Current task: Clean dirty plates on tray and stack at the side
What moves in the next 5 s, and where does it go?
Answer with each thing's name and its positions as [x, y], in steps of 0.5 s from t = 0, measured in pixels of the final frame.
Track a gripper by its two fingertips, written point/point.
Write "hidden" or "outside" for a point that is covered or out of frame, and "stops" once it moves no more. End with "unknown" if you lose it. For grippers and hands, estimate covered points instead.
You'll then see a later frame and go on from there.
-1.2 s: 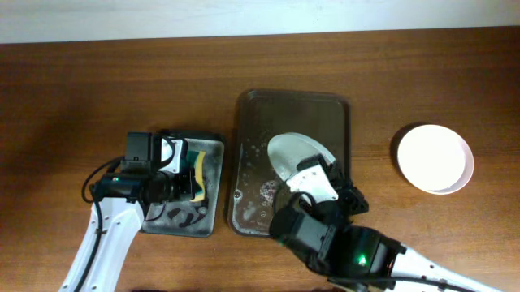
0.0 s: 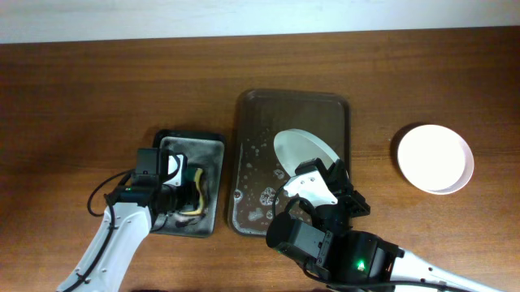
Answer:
pale blue-white plate: [308, 158] [303, 160] [370, 133] [435, 158] stops
large dark brown tray: [291, 165] [291, 165] [291, 165] [291, 165] [291, 165] [298, 164] [305, 162] [310, 161] stops
robot's left gripper: [181, 196]/[199, 195] [182, 173]/[217, 172] stops
robot's right gripper: [340, 163]/[340, 163] [341, 160]/[341, 160] [411, 149]/[411, 149] [452, 164]/[461, 183] [334, 192]/[346, 194] [342, 187]/[359, 188] [352, 189]/[353, 189] [366, 182]/[378, 181] [334, 209]/[370, 188] [347, 193]/[391, 171] [347, 184]/[389, 170]

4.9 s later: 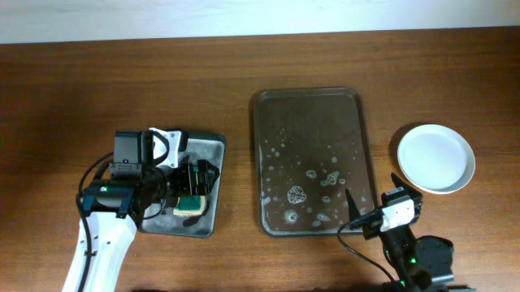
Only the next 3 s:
robot's left gripper: [183, 173]/[218, 172] [183, 173]/[218, 172] [165, 164]/[205, 168] [147, 176]/[193, 187] [151, 182]/[194, 188] stops

